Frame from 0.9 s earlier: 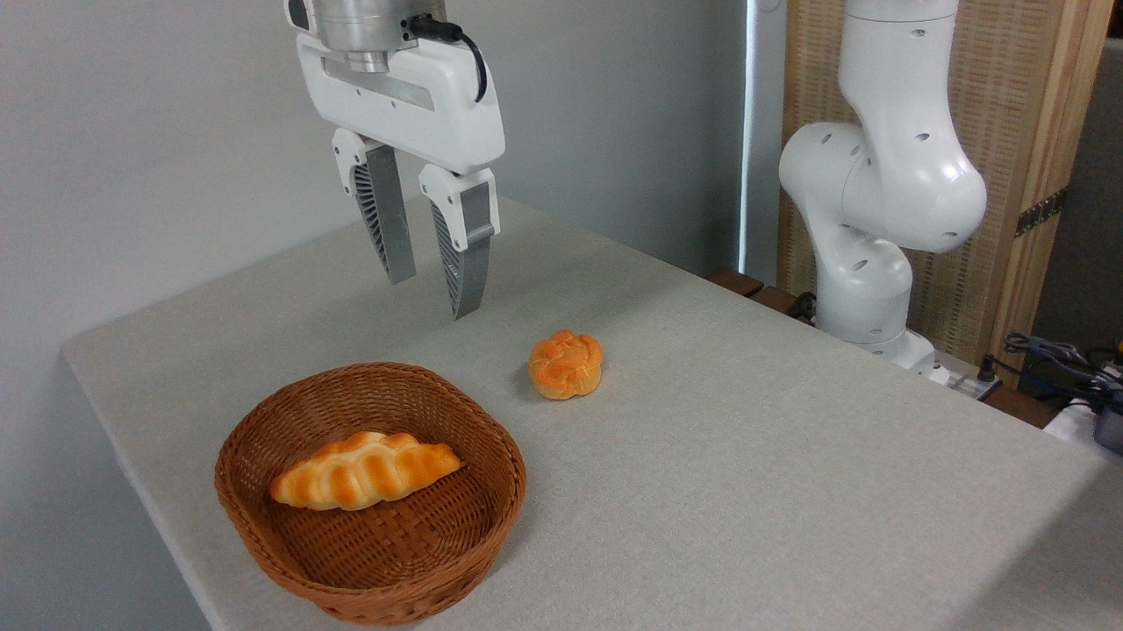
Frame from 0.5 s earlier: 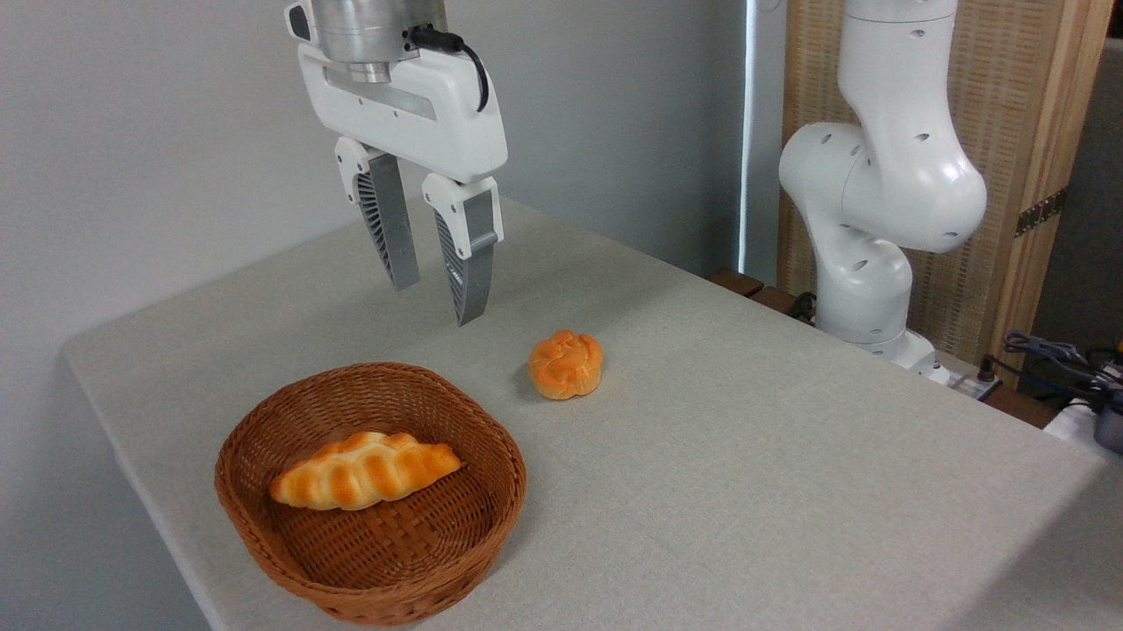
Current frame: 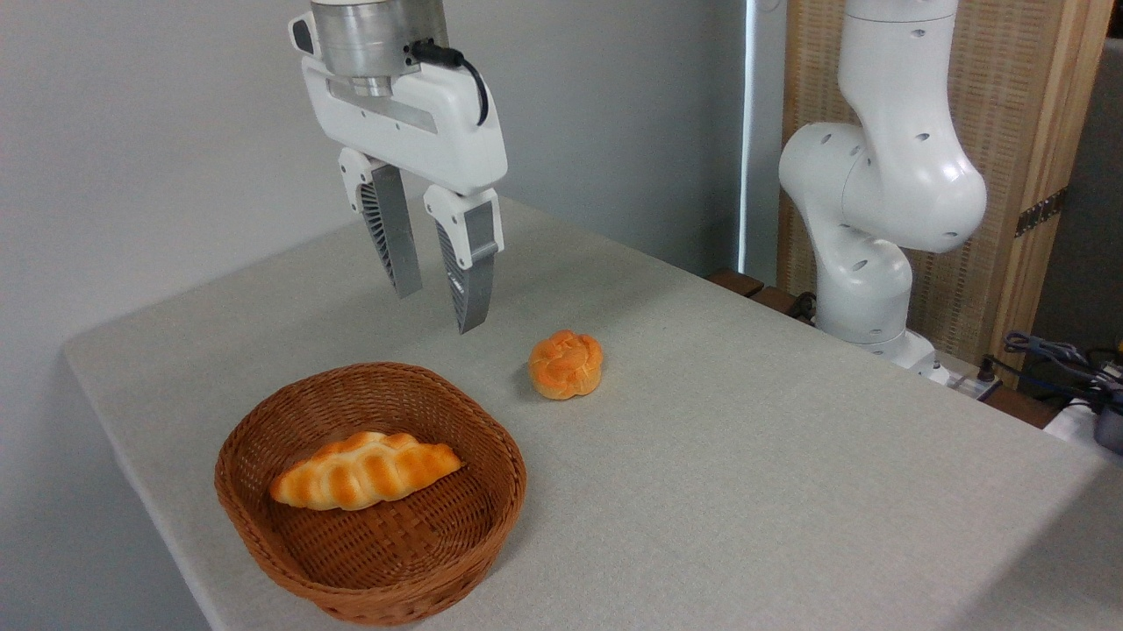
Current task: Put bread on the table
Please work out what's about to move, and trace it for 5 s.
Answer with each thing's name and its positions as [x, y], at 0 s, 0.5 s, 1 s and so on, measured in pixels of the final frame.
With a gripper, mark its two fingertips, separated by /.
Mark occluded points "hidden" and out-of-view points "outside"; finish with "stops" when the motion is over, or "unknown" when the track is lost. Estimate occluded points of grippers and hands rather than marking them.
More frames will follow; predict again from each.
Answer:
long ridged golden bread: [363, 471] [363, 471] [363, 471] [363, 471] [363, 471] [362, 470] [361, 470] [379, 407] [561, 372] [612, 376] [624, 394]
white robot gripper with gray fingers: [409, 293]/[472, 328] [337, 330]/[384, 375] [363, 384]/[382, 431] [381, 421]/[384, 468] [383, 431]/[386, 473] [380, 441]/[383, 471] [377, 450]/[379, 470] [401, 385]/[401, 403] [573, 350]/[580, 366] [617, 355]/[627, 374] [613, 355]/[634, 391]

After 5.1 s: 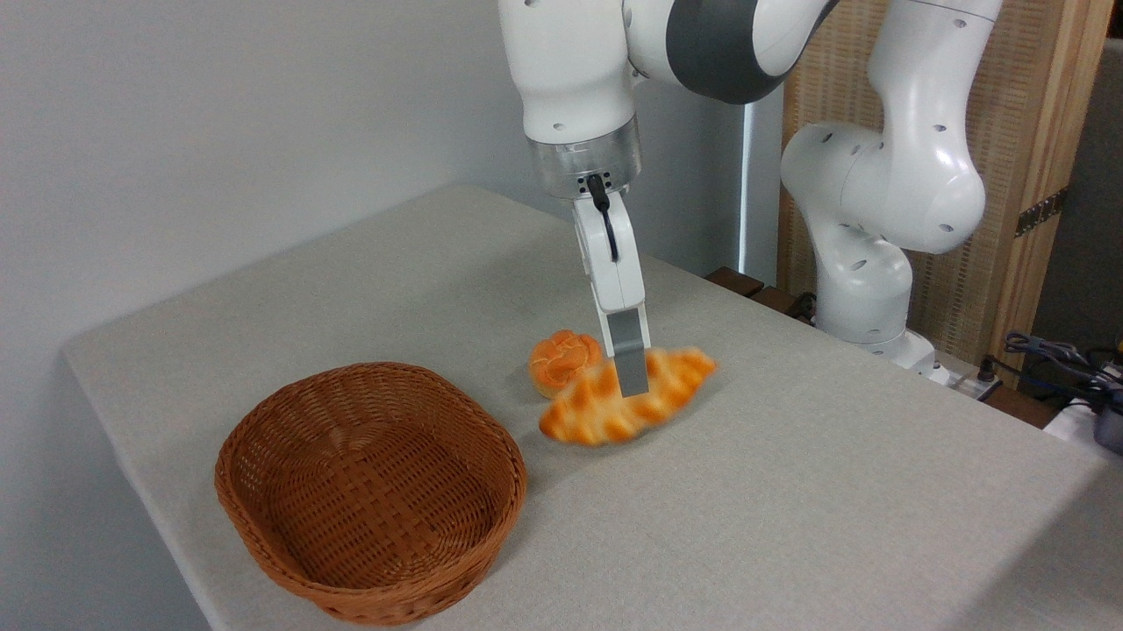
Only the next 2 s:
long ridged golden bread: [626, 398] [637, 421] stops
white robot gripper with gray fingers: [612, 354]/[635, 394] [590, 333]/[621, 380] [463, 296]/[520, 330] [397, 277]/[466, 305] [411, 282]/[475, 314]

